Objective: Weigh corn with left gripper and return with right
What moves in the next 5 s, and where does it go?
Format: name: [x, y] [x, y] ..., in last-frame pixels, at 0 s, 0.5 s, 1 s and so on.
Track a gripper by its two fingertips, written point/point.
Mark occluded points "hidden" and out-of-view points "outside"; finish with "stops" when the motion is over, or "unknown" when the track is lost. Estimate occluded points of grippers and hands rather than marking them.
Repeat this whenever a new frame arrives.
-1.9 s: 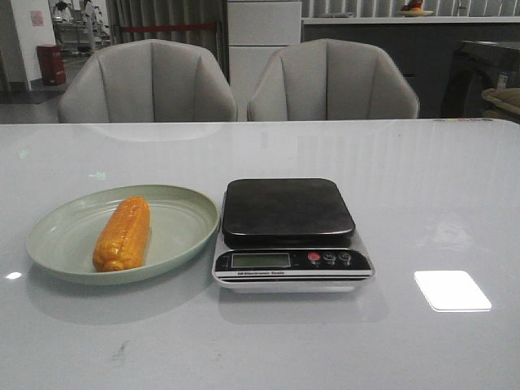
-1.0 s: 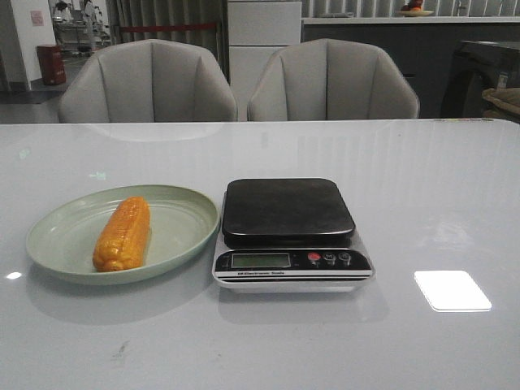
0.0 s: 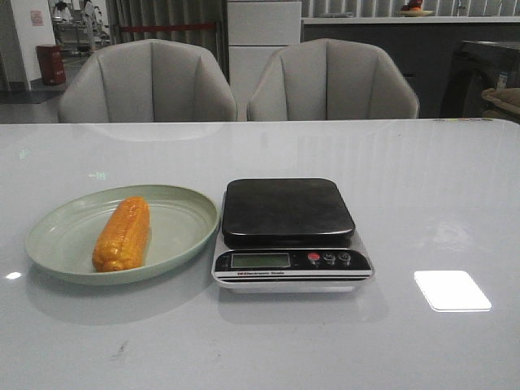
orange corn cob: [123, 234] [123, 234] [123, 234] [123, 234] [122, 235] [164, 200] [236, 188] [266, 195] stops
robot's left gripper: outside outside outside [42, 166]/[104, 166] [109, 235]/[165, 238] [143, 238]/[171, 237] [251, 197]/[279, 195] [268, 203]/[310, 196] [249, 185]/[292, 179] [123, 135]/[173, 127] outside

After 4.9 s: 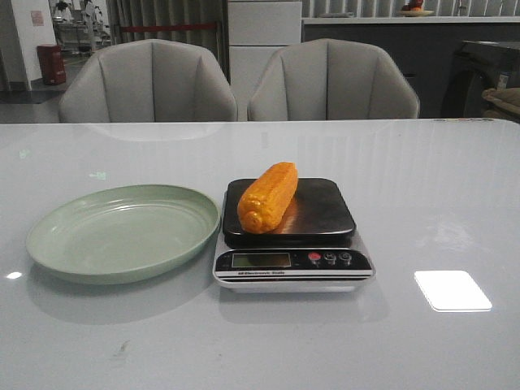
orange corn cob: [268, 197] [268, 197] [268, 197] [268, 197] [268, 197] [268, 197] [268, 197] [268, 197] [266, 198] [194, 189] [121, 208]
robot's right gripper: outside outside outside outside outside [290, 76]/[358, 92] [237, 187]/[285, 187] [241, 185]/[286, 189] [245, 216]/[288, 219] [207, 197]/[249, 200] [89, 233]/[137, 239]

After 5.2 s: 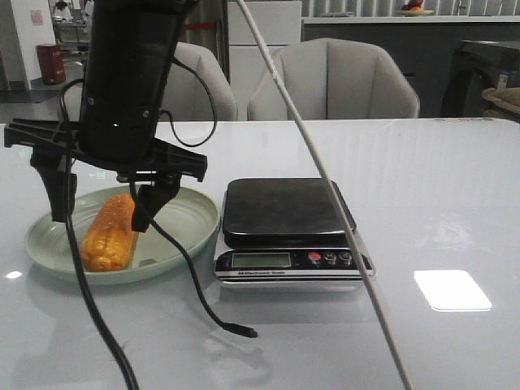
robot's right gripper: [71, 226]/[132, 236] [135, 143]/[198, 149] outside outside outside outside outside outside stops

